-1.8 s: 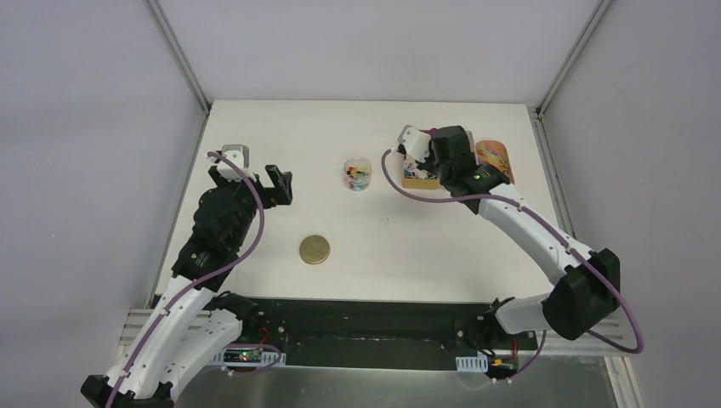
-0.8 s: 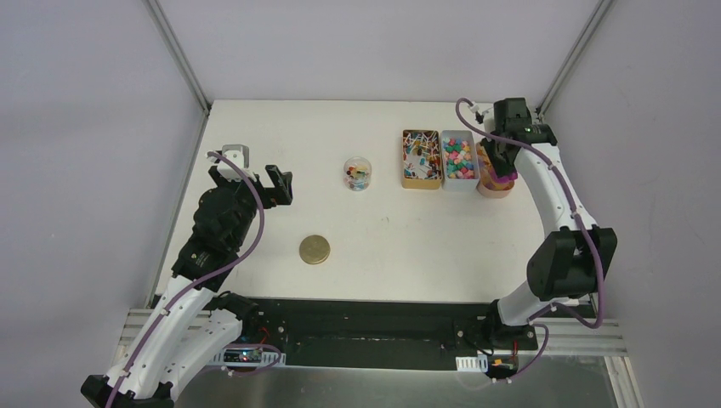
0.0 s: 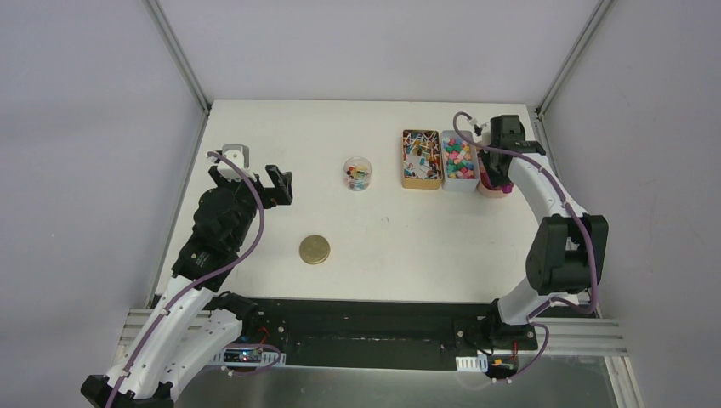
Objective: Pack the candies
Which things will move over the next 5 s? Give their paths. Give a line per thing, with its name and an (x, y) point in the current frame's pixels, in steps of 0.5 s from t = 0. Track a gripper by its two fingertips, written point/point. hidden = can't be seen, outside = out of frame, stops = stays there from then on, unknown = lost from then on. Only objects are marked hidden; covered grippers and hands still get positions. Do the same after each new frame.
magenta plastic scoop: (496, 174) (494, 174) (492, 175) (492, 174) (495, 174) (494, 173) (482, 169) (457, 163) (424, 163) (394, 166) (381, 172)
robot's right gripper: (499, 183)/(506, 181) (500, 190)/(506, 188) (498, 194)/(505, 192) (499, 193)/(506, 192) (502, 189)/(509, 188) (502, 182)/(509, 180) (489, 178)/(495, 176) (466, 174)/(472, 170) (431, 171)/(436, 166) (402, 175)/(405, 169) (389, 182)/(391, 175)

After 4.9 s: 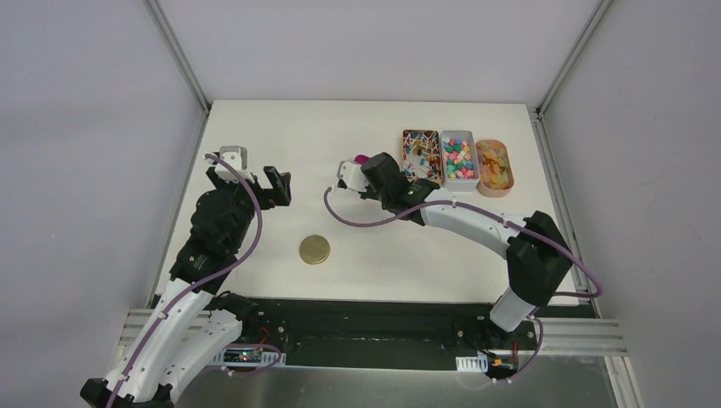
magenta plastic scoop: (381, 172) (384, 172) (386, 172) (389, 172) hidden hidden hidden hidden (500, 174) (496, 177) (495, 179)
robot's right gripper: (388, 181)/(391, 174) (390, 177)/(392, 170) (390, 179)/(392, 173) (392, 180)/(393, 174) (393, 178)/(393, 171) (418, 163)/(420, 156) (470, 164)/(475, 159) (503, 176)/(509, 173) (505, 185)/(511, 182) (501, 186)/(508, 183) (498, 187)/(505, 184)

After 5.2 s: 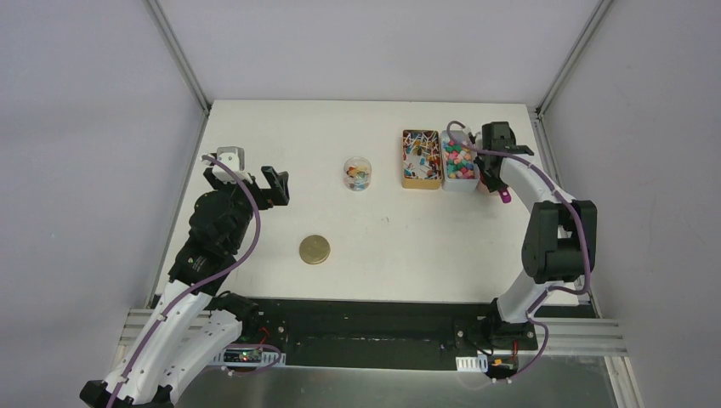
magenta plastic scoop: (495, 179) (495, 181) (495, 181) (494, 178) (493, 176) (495, 174) (495, 171) (487, 161) (450, 162) (424, 168) (401, 170)
robot's right gripper: (498, 188)/(504, 185) (498, 190)/(504, 187) (498, 190)/(504, 188) (499, 192)/(505, 191) (500, 192)/(507, 190) (503, 190)/(510, 189) (505, 182)/(512, 181) (491, 176)/(498, 174) (459, 173)/(464, 168) (439, 178)/(442, 172) (414, 178)/(417, 172)

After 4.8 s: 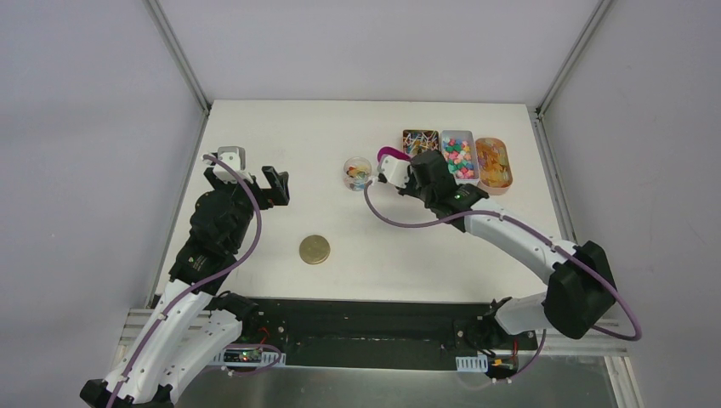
magenta plastic scoop: (406, 169) (391, 171) (391, 168) (391, 165) (395, 164) (401, 164) (406, 163) hidden hidden (449, 240) (449, 241)
robot's left gripper: (249, 172)/(285, 172) (248, 172)/(284, 172) (248, 172)/(284, 172) (248, 173)/(284, 173) (246, 173)/(283, 172) (245, 173)/(282, 172) (245, 173)/(282, 172) (246, 173)/(282, 172) (248, 174)/(284, 173) (251, 174)/(287, 174) (270, 180)/(304, 181)
robot's right gripper: (423, 178)/(425, 172) (405, 178)/(407, 172) (400, 176)/(400, 170) (400, 172)/(400, 166) (399, 167)/(399, 161) (406, 162)/(407, 155) (410, 178)/(415, 173) (417, 215)/(423, 213) (440, 240)/(447, 240) (445, 249)/(452, 250) (437, 247)/(460, 252)

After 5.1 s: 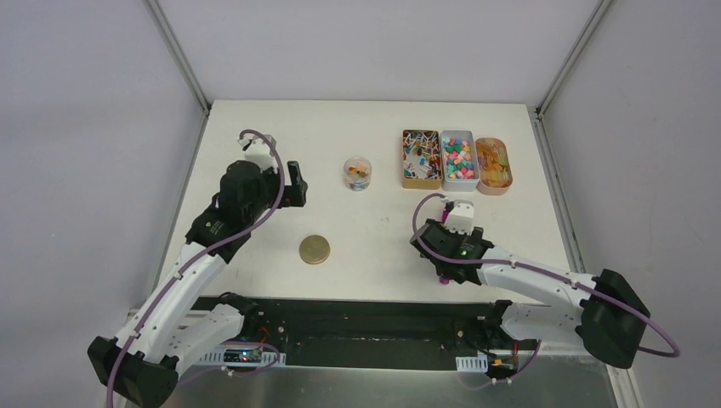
round gold lid: (314, 249) (314, 249) (314, 249) (315, 249) (317, 249) (319, 249) (331, 221) (341, 180) (351, 161) (354, 165) (357, 167)
robot's left gripper: (272, 182)/(306, 183) (290, 209)/(321, 210) (297, 238)/(327, 239) (303, 242)/(331, 244) (307, 246)/(334, 250) (309, 243)/(335, 248) (323, 212)/(349, 217) (331, 173)/(357, 176) (340, 155)/(365, 159) (343, 159)/(367, 163) (344, 158)/(372, 164)
robot's right gripper: (433, 243)/(464, 249) (429, 220)/(462, 227) (439, 217)/(471, 223) (435, 220)/(469, 225) (435, 220)/(468, 225) (435, 220)/(468, 225) (431, 224)/(464, 226) (426, 226)/(459, 227) stops

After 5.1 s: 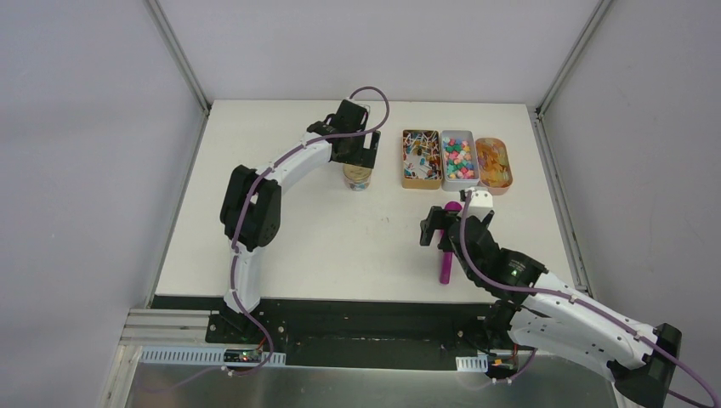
robot's left gripper: (344, 158)/(372, 164) (340, 151)/(367, 155) (319, 148)/(339, 144) (329, 154)/(344, 150) (336, 163)/(348, 159) (336, 163)/(348, 159) (337, 164)/(348, 160) (341, 168)/(349, 166) (348, 172)/(355, 170) (345, 173)/(356, 168) (346, 176)/(352, 173)
robot's right gripper: (424, 222)/(457, 224) (415, 219)/(448, 221) (389, 181)/(401, 182) (382, 156)/(392, 158) (380, 153)/(390, 155) (369, 158)/(376, 159) (361, 163)/(367, 164) (365, 167)/(365, 167) (372, 169)/(373, 169) (378, 163)/(379, 163) (365, 180)/(365, 180)

